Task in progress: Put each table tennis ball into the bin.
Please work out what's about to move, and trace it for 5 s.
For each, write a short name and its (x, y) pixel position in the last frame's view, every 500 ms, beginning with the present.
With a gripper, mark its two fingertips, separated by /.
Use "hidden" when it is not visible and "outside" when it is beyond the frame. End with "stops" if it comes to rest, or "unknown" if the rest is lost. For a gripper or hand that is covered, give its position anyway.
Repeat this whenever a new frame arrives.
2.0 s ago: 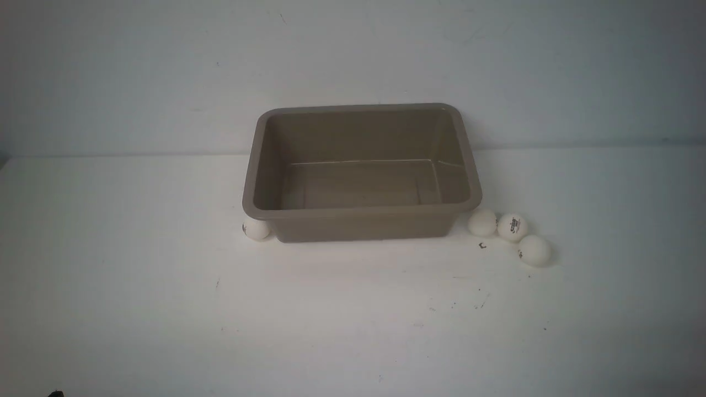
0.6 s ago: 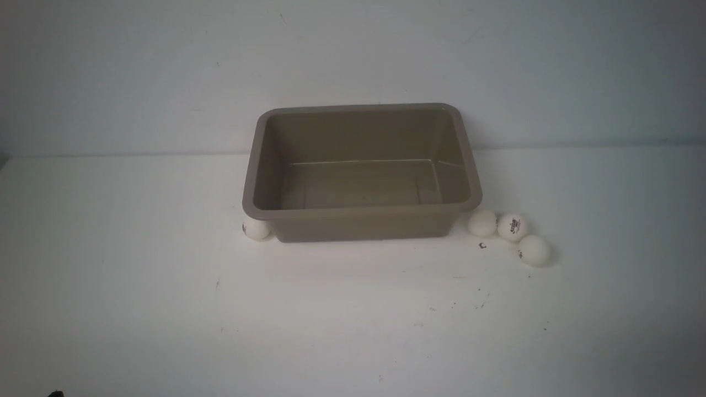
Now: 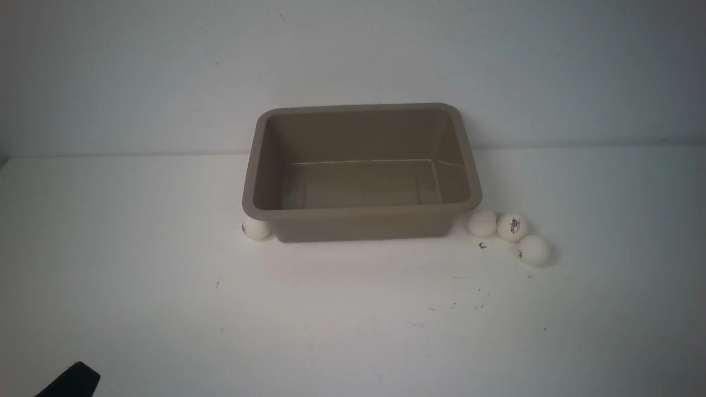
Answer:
robot's left gripper: (65, 395)/(86, 376) (37, 365)/(40, 341) (9, 339)/(39, 329) (110, 340)/(154, 368) (134, 322)/(177, 372) (139, 222)/(165, 232) (188, 180)/(188, 180) (195, 199)/(199, 200) stops
robot's right gripper: outside outside outside (681, 195)/(681, 195) (608, 190)/(609, 190) (574, 209)/(575, 209) (541, 172)/(546, 171) (512, 232)/(556, 217) (506, 234)/(549, 219) (512, 249)/(553, 233) (522, 250)/(553, 238)

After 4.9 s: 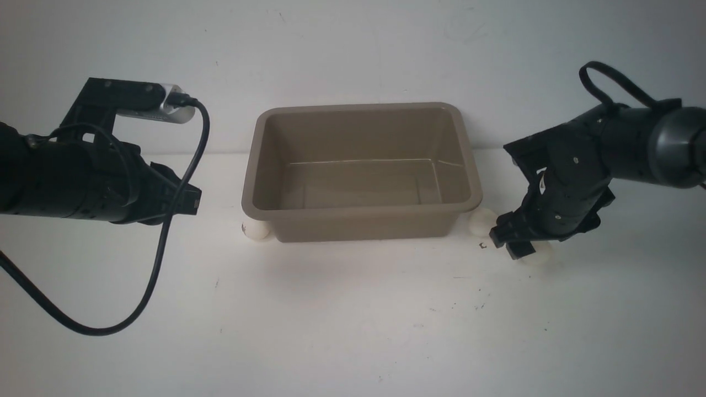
white table tennis ball: (535, 250) (535, 250) (539, 255) hidden (429, 156) (426, 173) (426, 179) (426, 175) (423, 182) stops
robot's right gripper: (521, 251)/(555, 238) (520, 250)/(546, 241) (517, 213)/(545, 204) (421, 155)/(446, 146) (420, 157)/(448, 146) (496, 151)/(525, 136) (506, 210)/(531, 193) (503, 226)/(526, 209) (502, 235)/(524, 217) (505, 238)/(525, 222) (504, 151)/(527, 134)

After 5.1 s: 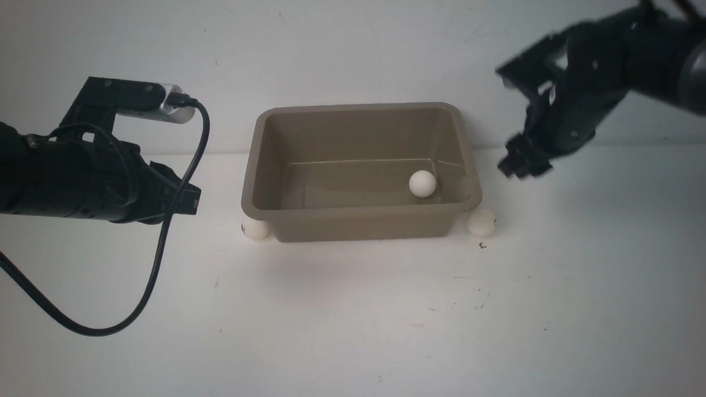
white table tennis ball: hidden hidden hidden (363, 216) (348, 216) (327, 217) (321, 217) (331, 216) (343, 214) stops
white table tennis ball: (481, 223) (481, 223) (482, 223) (482, 223) (482, 223) (482, 223) (482, 223) hidden hidden (464, 130) (418, 184)
robot's left gripper: (192, 195)/(196, 196) (192, 195)/(196, 196) (194, 198)/(198, 199) (195, 202)/(199, 203) (195, 202)/(199, 204) (196, 205)/(200, 206) (196, 206)/(200, 207) (198, 211)/(202, 212) (198, 211)/(202, 212) (195, 207)/(199, 208) (184, 194)/(189, 196)
robot's right gripper: (477, 132)/(501, 115) (408, 193)/(429, 177) (422, 137)/(455, 111) (496, 145)/(531, 118) (506, 227)/(538, 199) (487, 237)/(513, 207) (473, 231)/(498, 203) (477, 232)/(494, 214) (514, 214)/(534, 198) (426, 128)/(449, 113) (400, 165)/(423, 154)

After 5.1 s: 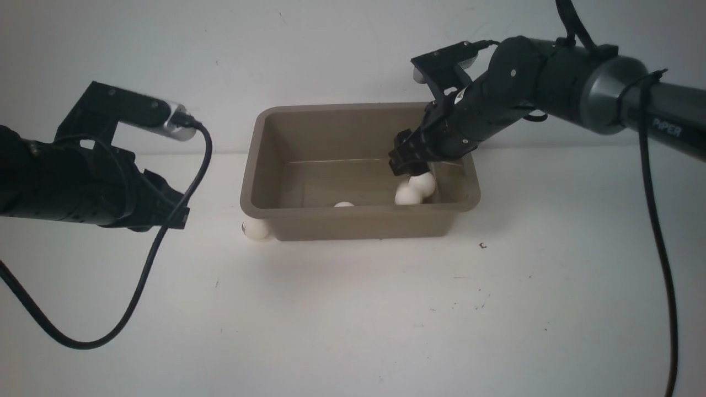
white table tennis ball: (422, 183) (426, 162) (424, 157) stops
white table tennis ball: (344, 214) (338, 215) (322, 215) (326, 216) (331, 216) (334, 215) (336, 215) (338, 215) (339, 215) (350, 214) (365, 213)
white table tennis ball: (408, 195) hidden (366, 216) (368, 213) (372, 214) (377, 213) (384, 213) (392, 214) (394, 214) (400, 214) (408, 215)
white table tennis ball: (256, 226) (256, 226) (256, 226) (256, 226) (256, 226) (256, 226) (250, 222) (240, 214) (227, 128) (252, 146) (287, 194)
robot's left gripper: (176, 200)/(184, 203) (138, 205)/(168, 228) (204, 230)/(222, 259) (216, 211)/(235, 239) (230, 203)/(249, 227) (241, 216)/(258, 237) (248, 214)/(259, 229) (242, 214)/(255, 226) (184, 129)/(201, 140) (298, 145)/(316, 160) (296, 155)/(322, 171)
robot's right gripper: (397, 165)/(424, 153) (394, 133)/(429, 116) (443, 16)/outside outside outside outside outside outside outside outside outside

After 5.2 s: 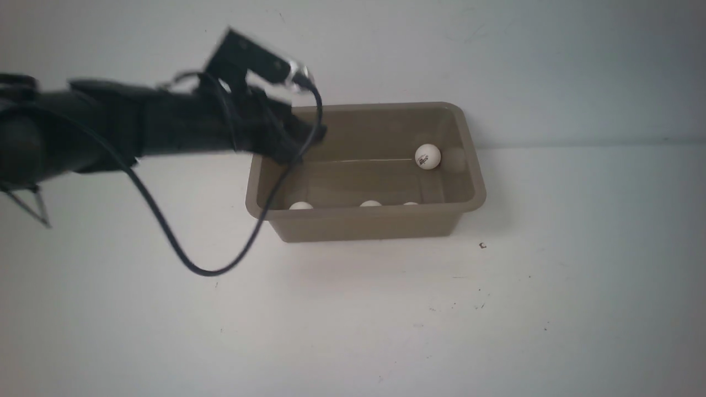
white table tennis ball: (371, 213) hidden hidden hidden (381, 216) (383, 215) (386, 215) stops
white table tennis ball: (301, 214) hidden hidden (333, 218) (338, 217) (333, 217) stops
robot's left gripper: (294, 125)/(323, 144) outside (104, 210)/(104, 210) (73, 239)/(73, 239) (59, 238)/(59, 238) outside outside outside (7, 390)/(7, 390) outside outside

